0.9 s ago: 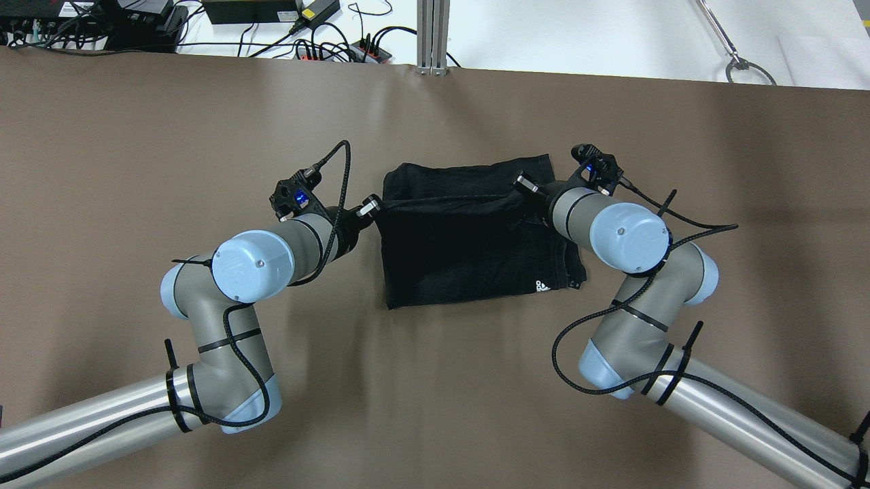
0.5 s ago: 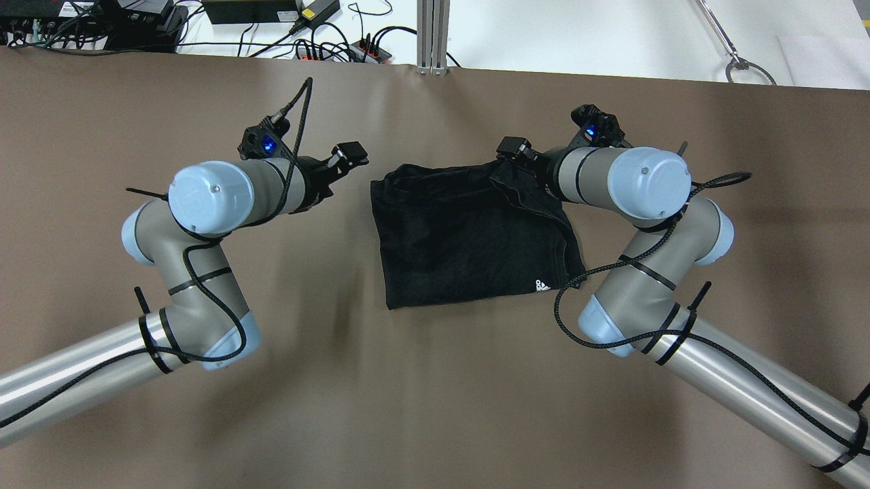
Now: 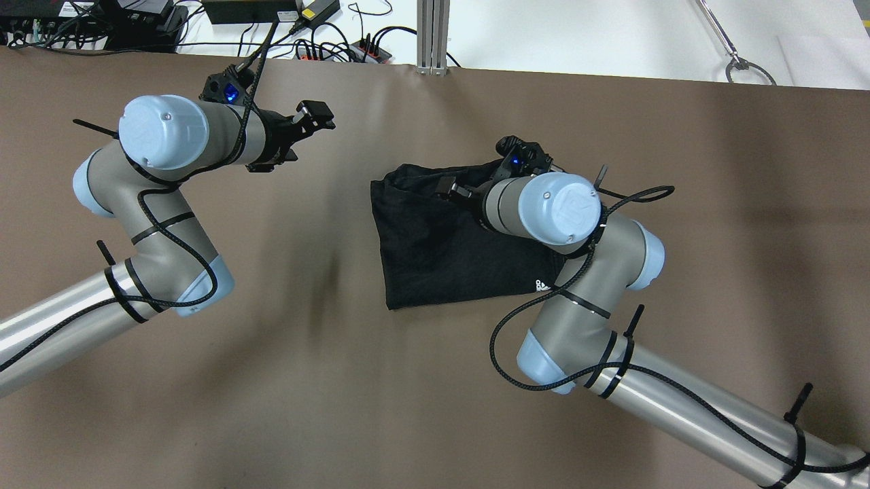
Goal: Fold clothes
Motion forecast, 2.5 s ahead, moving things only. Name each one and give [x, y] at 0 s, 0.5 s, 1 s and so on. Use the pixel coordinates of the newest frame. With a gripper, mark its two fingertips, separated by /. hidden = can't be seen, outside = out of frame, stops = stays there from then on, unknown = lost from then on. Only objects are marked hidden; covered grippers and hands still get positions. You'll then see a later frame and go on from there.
robot's left gripper: [297, 154]/[331, 125] [284, 141]/[319, 112] [281, 138]/[316, 111] [281, 135]/[317, 109] [213, 76]/[257, 61] [76, 10]/[132, 17]
robot's right gripper: [446, 197]/[487, 218] [455, 210]/[499, 218] [504, 167]/[547, 171] [575, 113]/[620, 114] [646, 87]/[693, 74] [794, 96]/[844, 68]

